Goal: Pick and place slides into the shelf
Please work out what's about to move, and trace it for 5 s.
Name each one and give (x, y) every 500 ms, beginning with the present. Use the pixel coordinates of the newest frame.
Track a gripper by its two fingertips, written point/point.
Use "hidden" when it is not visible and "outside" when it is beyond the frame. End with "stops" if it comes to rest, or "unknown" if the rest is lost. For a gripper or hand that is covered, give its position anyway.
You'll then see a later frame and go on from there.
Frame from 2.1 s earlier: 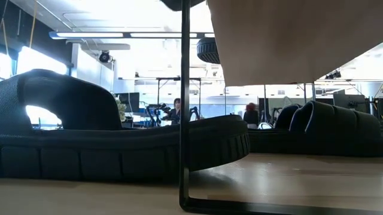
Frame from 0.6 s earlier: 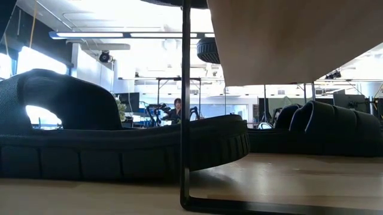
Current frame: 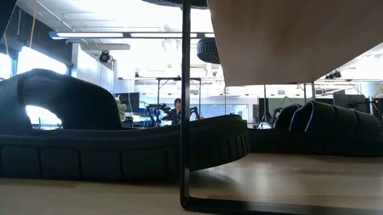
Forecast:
black slide sandal: (187, 0) (188, 0) (199, 0) (209, 7) (219, 14) (236, 9) (249, 7) (257, 14) (257, 14) (256, 12) (254, 12)
black robot gripper: outside outside outside outside outside outside outside (206, 12)/(204, 2) (207, 17)/(207, 4) (208, 18)/(208, 5) (209, 23)/(209, 8)

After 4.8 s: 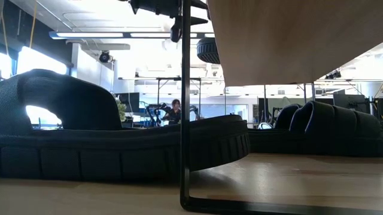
black slide sandal: (256, 13) (251, 12) (245, 10) (243, 11) (240, 12) (239, 15) (242, 22) (247, 28) (251, 31) stops
black robot gripper: (209, 21)/(209, 8) (210, 25)/(210, 10) (212, 17)/(212, 9) (211, 18)/(211, 11) (210, 20)/(210, 13) (209, 23)/(210, 16) (210, 31)/(211, 24) (213, 36)/(214, 27) (218, 41)/(218, 30) stops

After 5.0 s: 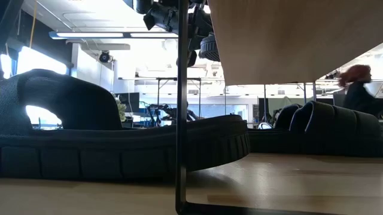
black slide sandal: (251, 31) (251, 32) (253, 36) (257, 44) (260, 49) (262, 55) (262, 58) stops
black robot gripper: (218, 40)/(218, 29) (217, 41)/(217, 30) (218, 46)/(218, 33) (220, 56)/(220, 37) (222, 63)/(220, 35) (216, 70)/(214, 34) (208, 70)/(208, 35) (191, 72)/(195, 41) (127, 50)/(123, 27) (144, 44)/(150, 25) (161, 47)/(166, 33)

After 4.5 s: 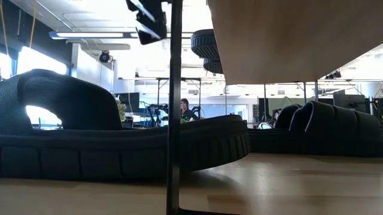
black robot gripper: (144, 44)/(150, 25) (161, 47)/(166, 33) (179, 50)/(183, 41) (192, 53)/(196, 49) (178, 55)/(184, 51) (122, 47)/(133, 44) (66, 39)/(82, 37) (16, 74)/(34, 69) (12, 89)/(29, 88) (20, 96)/(33, 100) (28, 103)/(37, 113)

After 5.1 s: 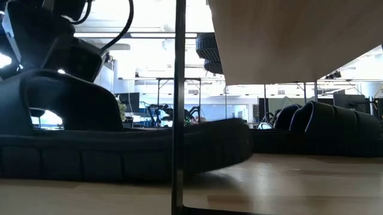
black slide sandal: (104, 135) (106, 135) (109, 136) (113, 137) (116, 139) (120, 141) (92, 83) (103, 15) hidden hidden hidden
black robot gripper: (30, 105)/(38, 115) (39, 106)/(42, 119) (49, 107)/(47, 122) (52, 107)/(49, 118) (55, 106)/(52, 113) (59, 105)/(55, 109) (47, 58)/(50, 58) outside outside outside outside

